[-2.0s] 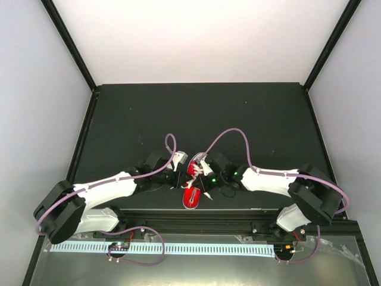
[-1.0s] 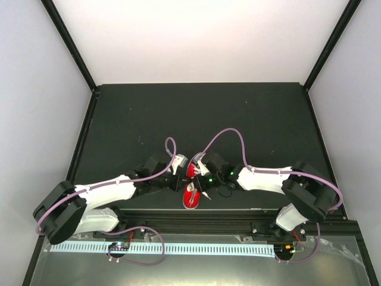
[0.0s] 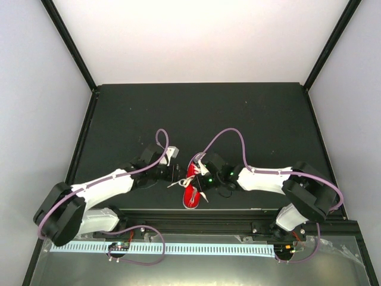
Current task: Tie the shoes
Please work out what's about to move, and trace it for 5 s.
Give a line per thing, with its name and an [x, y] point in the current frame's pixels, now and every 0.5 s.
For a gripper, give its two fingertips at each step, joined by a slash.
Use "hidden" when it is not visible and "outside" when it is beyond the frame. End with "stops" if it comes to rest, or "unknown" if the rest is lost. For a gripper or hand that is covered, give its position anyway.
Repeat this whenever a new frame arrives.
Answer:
left gripper: [185, 171]/[183, 178] [191, 174]/[188, 181] [192, 176]/[188, 182] [192, 175]/[188, 182] [191, 175]/[188, 182] [191, 175]/[188, 181] [191, 174]/[188, 181] [190, 174]/[187, 180] [188, 173]/[186, 179] [191, 177]/[189, 180] [192, 177]/[191, 179]

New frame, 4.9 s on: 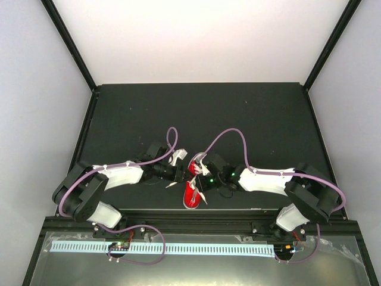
left gripper: [192, 177]/[190, 179] [193, 176]/[192, 178] [192, 177]/[192, 179] [190, 178]/[189, 179] [189, 178]/[189, 179] [189, 178]/[189, 179] [189, 178]/[188, 179] [188, 177]/[187, 179] [184, 177]/[183, 179] [180, 177]/[180, 179] [176, 175]/[176, 177]
right gripper: [194, 181]/[195, 183] [194, 181]/[195, 183] [194, 181]/[195, 183] [198, 178]/[199, 182] [188, 184]/[190, 189] [183, 186]/[187, 191] [184, 185]/[186, 188] [190, 180]/[191, 182] [200, 178]/[201, 180] [205, 176]/[205, 178] [209, 175]/[209, 178]

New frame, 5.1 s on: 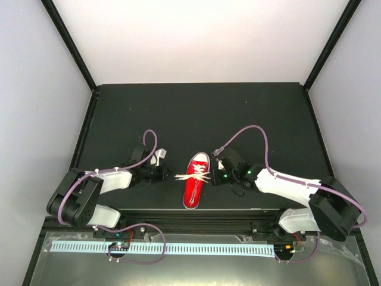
left gripper: [175, 175]/[175, 176] [176, 174]/[176, 176] [177, 172]/[176, 178] [177, 170]/[176, 178] [178, 169]/[177, 178] [187, 169]/[184, 177] [192, 169]/[191, 175] [196, 168]/[194, 171] [195, 168]/[193, 171] [192, 167]/[191, 171] [189, 170]/[188, 173]
right gripper: [210, 175]/[210, 178] [209, 173]/[210, 178] [210, 180]/[210, 188] [206, 178]/[206, 185] [208, 182]/[209, 186] [217, 189]/[217, 192] [213, 182]/[213, 189] [210, 174]/[209, 181] [211, 174]/[210, 181] [213, 175]/[212, 182] [214, 176]/[212, 183]

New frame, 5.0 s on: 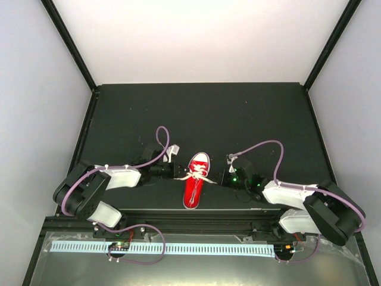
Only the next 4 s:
left gripper: [189, 170]/[188, 173] [189, 171]/[188, 173] [188, 172]/[188, 173] [185, 172]/[185, 174] [182, 173]/[182, 174] [181, 173]/[181, 176] [184, 163]/[183, 171] [167, 142]/[167, 149] [120, 125]/[124, 133]
right gripper: [214, 176]/[213, 183] [206, 169]/[205, 175] [209, 170]/[208, 174] [214, 172]/[214, 176] [218, 173]/[218, 178] [219, 174]/[219, 180] [216, 165]/[216, 174] [231, 141]/[230, 150] [270, 123]/[266, 133]

